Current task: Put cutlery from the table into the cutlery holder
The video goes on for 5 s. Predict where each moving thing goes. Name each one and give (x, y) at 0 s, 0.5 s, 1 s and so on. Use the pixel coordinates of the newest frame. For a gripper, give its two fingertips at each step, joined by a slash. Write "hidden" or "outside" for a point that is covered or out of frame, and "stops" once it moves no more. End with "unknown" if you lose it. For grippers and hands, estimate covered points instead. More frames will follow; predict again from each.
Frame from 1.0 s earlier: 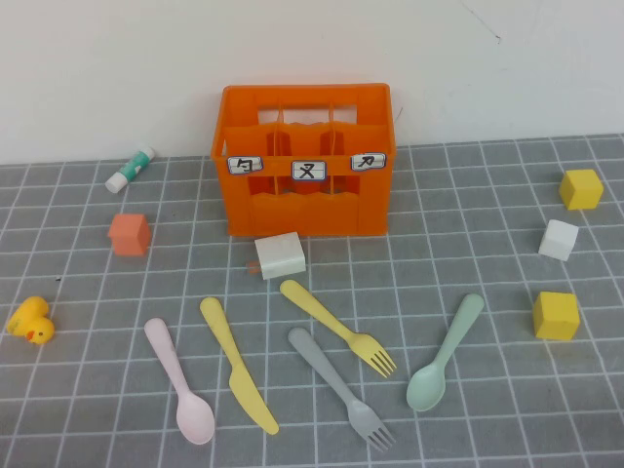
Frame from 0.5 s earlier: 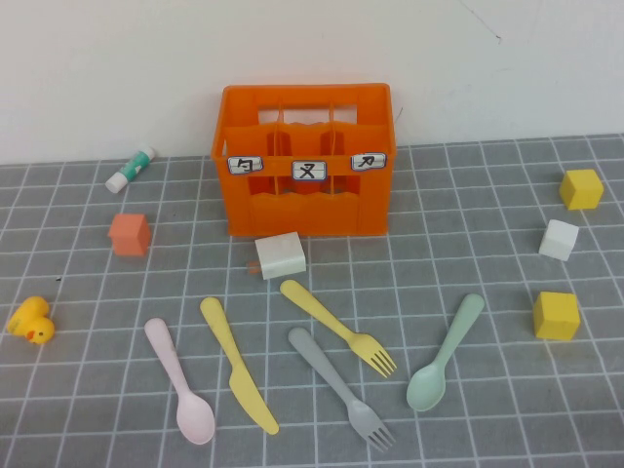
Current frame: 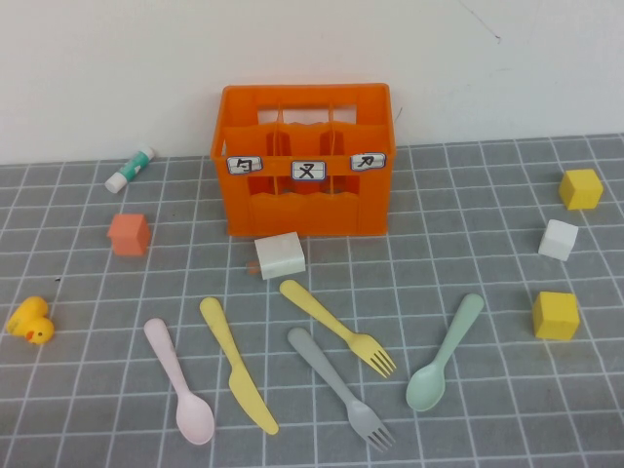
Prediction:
pink plastic spoon: (181, 385) (181, 385) (181, 385) (181, 385) (181, 385) (181, 385) (181, 385) (181, 385) (180, 385) (170, 358) (178, 270)
robot's left gripper: outside outside outside outside outside (76, 384)/(76, 384) (118, 386)/(118, 386) (153, 361)/(173, 358) (155, 377)/(192, 368) (167, 370)/(180, 368) (155, 246)/(169, 244)

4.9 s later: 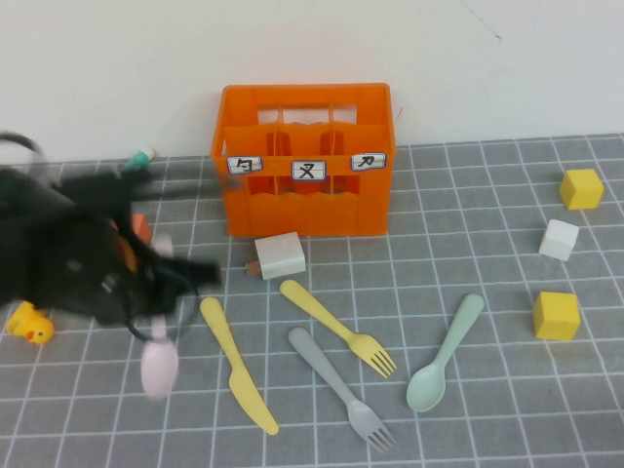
pink plastic spoon: (160, 324) (250, 55) (246, 44) (246, 77) (244, 130) (243, 157) stops
robot's left gripper: (155, 306)/(169, 304) (263, 14)/(277, 19) (249, 14)/(261, 16) (250, 52)/(261, 53) (231, 46)/(269, 55) outside outside outside outside outside outside

